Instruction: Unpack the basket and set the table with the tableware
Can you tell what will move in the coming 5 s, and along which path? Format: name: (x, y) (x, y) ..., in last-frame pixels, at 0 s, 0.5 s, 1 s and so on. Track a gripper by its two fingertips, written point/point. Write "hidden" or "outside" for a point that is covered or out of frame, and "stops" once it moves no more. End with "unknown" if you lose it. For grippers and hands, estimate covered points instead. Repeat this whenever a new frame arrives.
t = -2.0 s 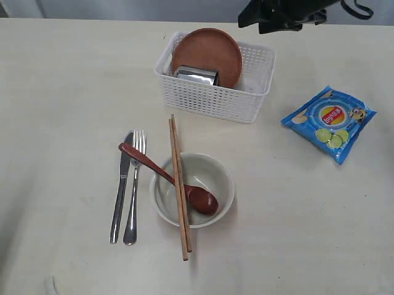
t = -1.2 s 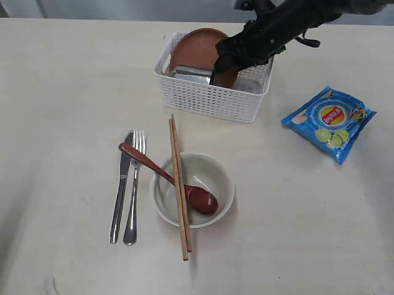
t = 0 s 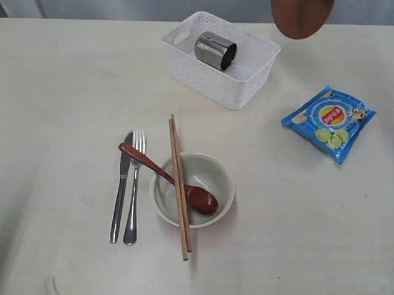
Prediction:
brown round plate: (302, 4) (238, 0) (136, 40) (169, 61) (202, 76) (196, 89) (187, 94) (182, 101) (180, 107) (198, 109) (200, 108)
white plastic basket: (221, 60) (221, 60) (221, 60) (223, 59) (246, 49) (251, 47) stops
steel cup: (215, 50) (215, 50) (215, 50) (217, 51) (234, 41) (238, 39) (238, 39) (238, 39) hidden hidden (238, 39)
robot's right gripper: outside outside (152, 30)/(160, 32) (183, 62)/(190, 61) (234, 72)/(241, 72) (216, 94)/(222, 95) (209, 88)/(216, 89) (211, 90)/(227, 91) (186, 95)/(188, 94) (225, 111)/(225, 111) (212, 75)/(223, 72)

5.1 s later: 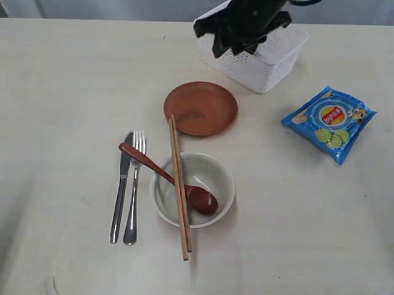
white plastic basket: (251, 47) (251, 47) (244, 44) (256, 46) (273, 50) (286, 53) (286, 53) (287, 53) (292, 52) stops
steel cup: (238, 39) (238, 39) (235, 37) (246, 39) (260, 42) (272, 44) (275, 41) (275, 41) (280, 39) (282, 20) (242, 19)
robot's right gripper: (217, 53)/(236, 51) (246, 22)/(261, 35) (246, 30)/(257, 43) outside/(250, 12) (275, 32)/(292, 38) (314, 31)/(332, 37) (279, 24)/(294, 34) (275, 31)/(292, 45) (268, 35)/(277, 44) (268, 30)/(270, 31) outside

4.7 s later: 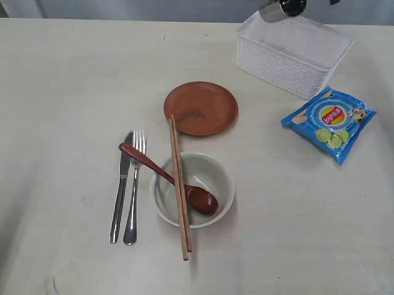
steel cup: (282, 7) (207, 30) (137, 53) (140, 72) (137, 81) (134, 90) (132, 94) stops
robot's right gripper: outside (197, 6)/(200, 6) (123, 60)/(125, 58) (133, 86)/(135, 83) (141, 105)/(143, 102) (136, 109)/(141, 98) (137, 105)/(144, 90) (131, 88)/(139, 73) (146, 44)/(161, 31) (331, 69)/(352, 68) (349, 113)/(388, 124)

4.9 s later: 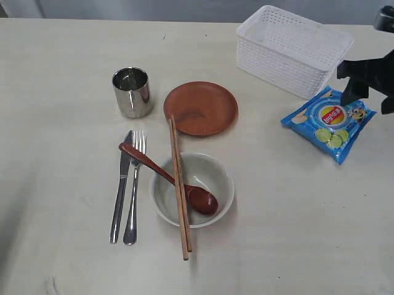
blue chip bag: (331, 122) (330, 122) (326, 122) (299, 109) (250, 96) (196, 88) (198, 99) (204, 100) stops
robot's right gripper: (344, 103)/(383, 112) (338, 127)/(374, 139) (342, 130)/(343, 131) (332, 106)/(333, 106) (256, 88)/(256, 88) (212, 87)/(213, 87) (211, 96)/(213, 96) (200, 73)/(230, 77) outside outside outside

